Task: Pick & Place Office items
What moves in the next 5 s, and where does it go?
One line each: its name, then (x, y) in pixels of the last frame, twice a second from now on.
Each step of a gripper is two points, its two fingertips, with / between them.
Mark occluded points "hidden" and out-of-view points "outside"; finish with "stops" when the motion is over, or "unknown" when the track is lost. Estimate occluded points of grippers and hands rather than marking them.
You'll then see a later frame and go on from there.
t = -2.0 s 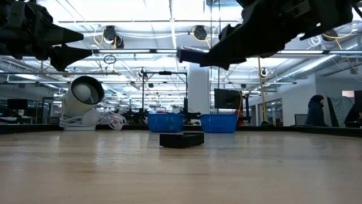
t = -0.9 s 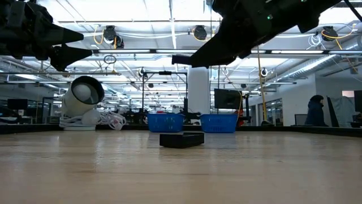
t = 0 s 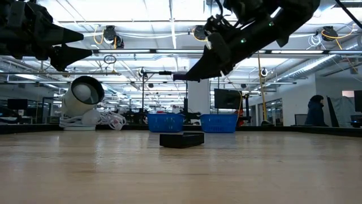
small dark glossy stapler: (186, 77) (189, 82) (193, 85) (197, 88) (200, 90) (203, 92) (207, 94) (211, 96) (215, 98) (215, 109) hidden
robot's right gripper: (187, 81)/(191, 83) (189, 85)/(194, 87) (193, 89)/(198, 90) (197, 91)/(202, 92) (201, 93)/(206, 93) (203, 94)/(209, 95) (208, 95)/(213, 96) (212, 98)/(217, 98) (217, 99)/(223, 100) (215, 111)/(221, 112) (214, 119)/(220, 119)

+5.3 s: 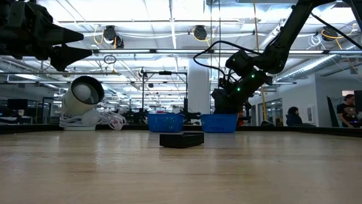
robot's right gripper: (214, 119)/(220, 120) (214, 119)/(221, 120) (202, 109)/(210, 111) (182, 95)/(189, 97) (169, 83)/(175, 88) (164, 71)/(167, 78) (172, 53)/(169, 64) (185, 47)/(176, 58) (187, 75)/(173, 78) (184, 92)/(173, 90) (185, 156)/(174, 145)

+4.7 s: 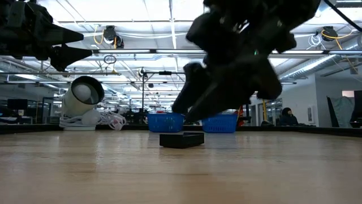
black rectangular eraser: (182, 140) (178, 140) (178, 140) (178, 140) (178, 140) (178, 140) (176, 127) (181, 98) (196, 75) (204, 75) (211, 75)
robot's right gripper: (186, 126)/(173, 118) (187, 160)/(177, 152) (186, 157)/(178, 152) (185, 157)/(179, 153) (185, 157)/(179, 153) (185, 157)/(179, 153) (178, 145)/(173, 143) (174, 103)/(170, 106) (195, 82)/(191, 87) (220, 69)/(215, 75) (215, 77)/(214, 82)

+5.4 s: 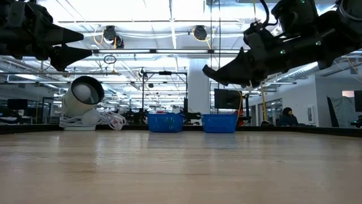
black rectangular eraser: (217, 75) (221, 80) (226, 86) (226, 90) (223, 93) (222, 99) (222, 113) (221, 116) hidden hidden hidden
robot's right gripper: (213, 81)/(216, 85) (218, 87)/(224, 89) (222, 90)/(228, 93) (222, 95)/(229, 96) (223, 98)/(229, 100) (217, 98)/(223, 99) (220, 118)/(226, 119) (217, 119)/(224, 119) (215, 117)/(224, 118) (212, 99)/(221, 100) (210, 46)/(216, 54)

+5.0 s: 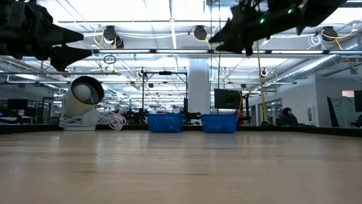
robot's right gripper: (210, 46)/(216, 54) (247, 28)/(248, 38) (271, 53)/(270, 62) (282, 45)/(274, 59) (280, 49)/(271, 61) (280, 81)/(274, 88) (281, 84)/(275, 90) stops

